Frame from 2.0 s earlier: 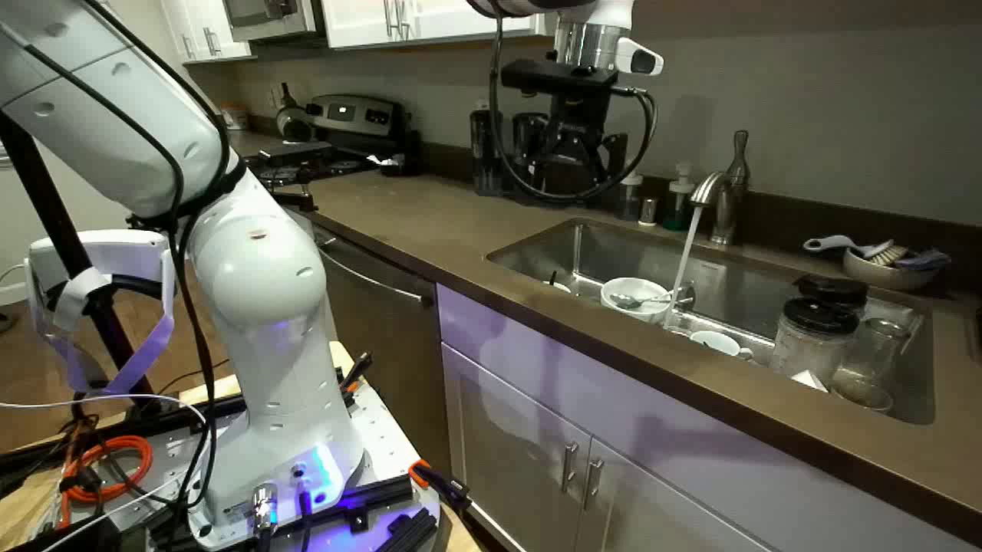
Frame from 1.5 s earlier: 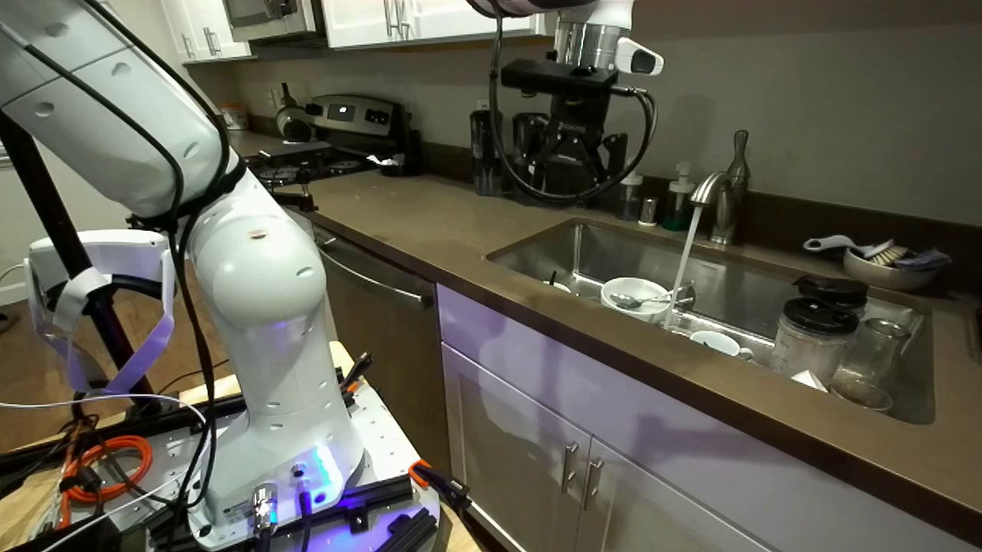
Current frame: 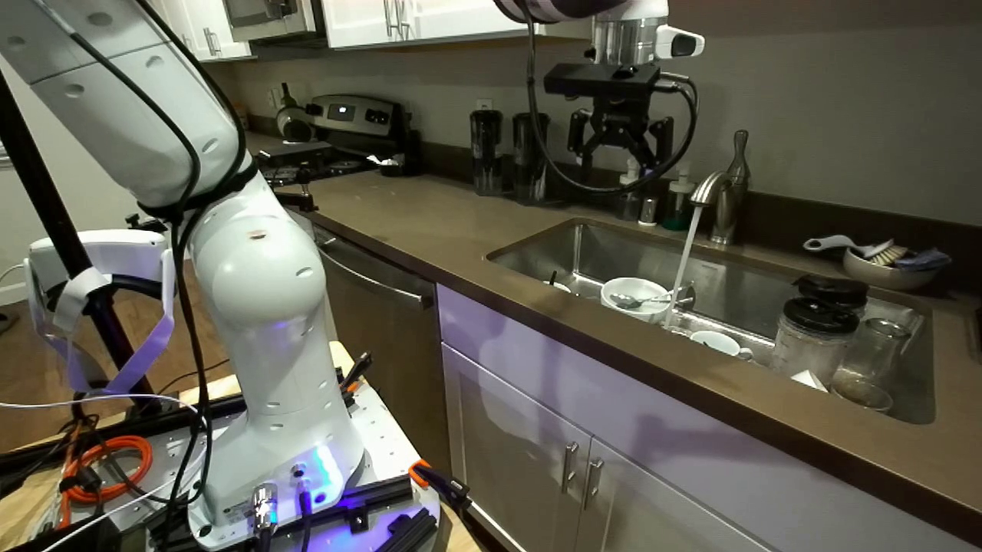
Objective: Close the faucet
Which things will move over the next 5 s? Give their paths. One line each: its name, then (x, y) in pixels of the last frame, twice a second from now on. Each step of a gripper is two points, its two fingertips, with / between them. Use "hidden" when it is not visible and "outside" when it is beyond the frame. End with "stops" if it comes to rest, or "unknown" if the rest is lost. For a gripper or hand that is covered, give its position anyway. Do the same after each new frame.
gripper: (640, 192)/(590, 181) (655, 199)/(605, 191) (669, 186)/(618, 181) (695, 156)/(642, 157) (718, 140)/(668, 139) (723, 139)/(673, 138) (723, 138)/(673, 137) (739, 133)/(691, 132) (745, 134)/(700, 134) (768, 118)/(722, 119) (767, 123)/(743, 123)

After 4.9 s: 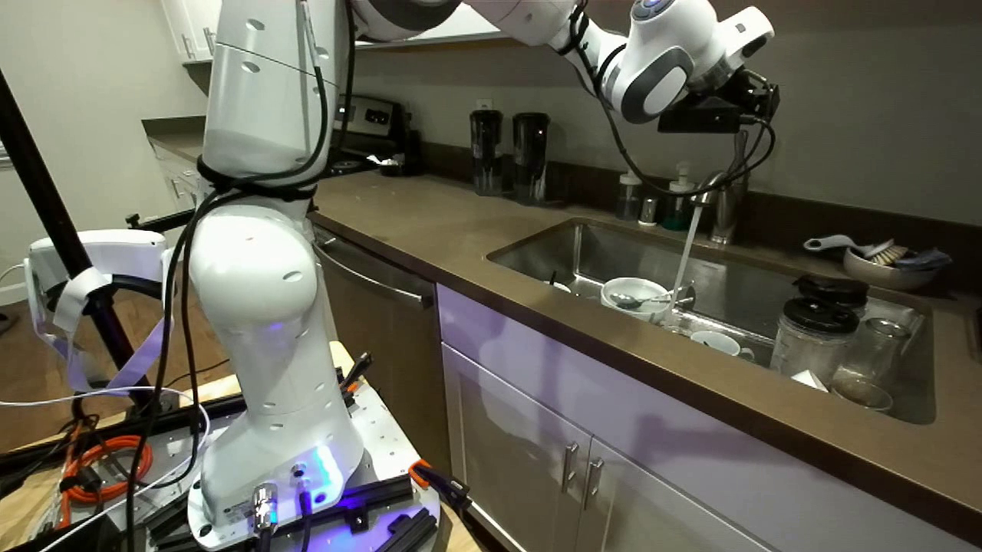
gripper: (767, 123)/(737, 123) (762, 119)/(756, 119) (763, 122)/(761, 121) (769, 122)/(768, 122) (764, 118)/(763, 117) (755, 123)/(754, 123) stops

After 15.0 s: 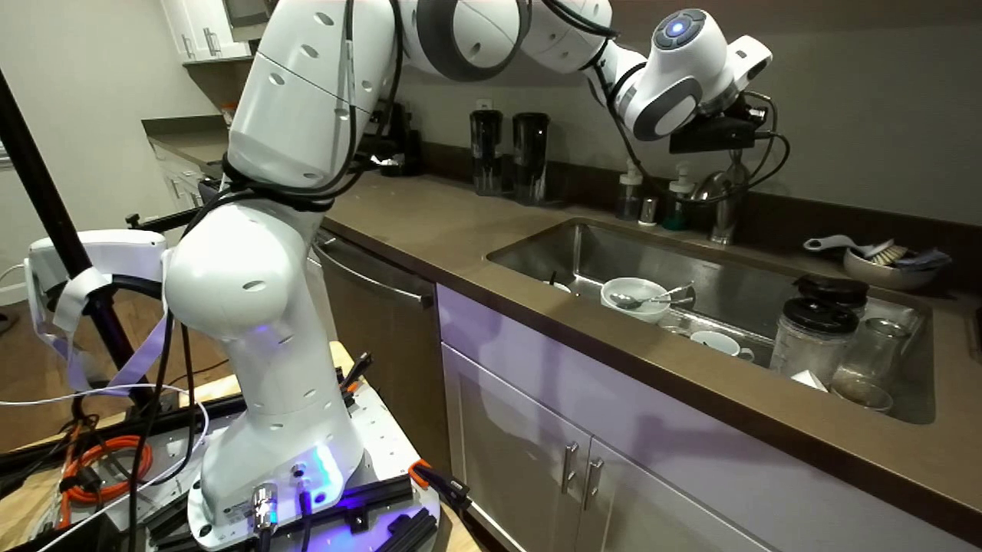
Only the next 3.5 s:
gripper: (740, 140)/(740, 140) (744, 137)/(743, 137) (749, 127)/(748, 127) (752, 126)/(752, 126) (743, 136)/(743, 136) (735, 138)/(734, 138) (717, 137)/(716, 137) (709, 132)/(706, 133)

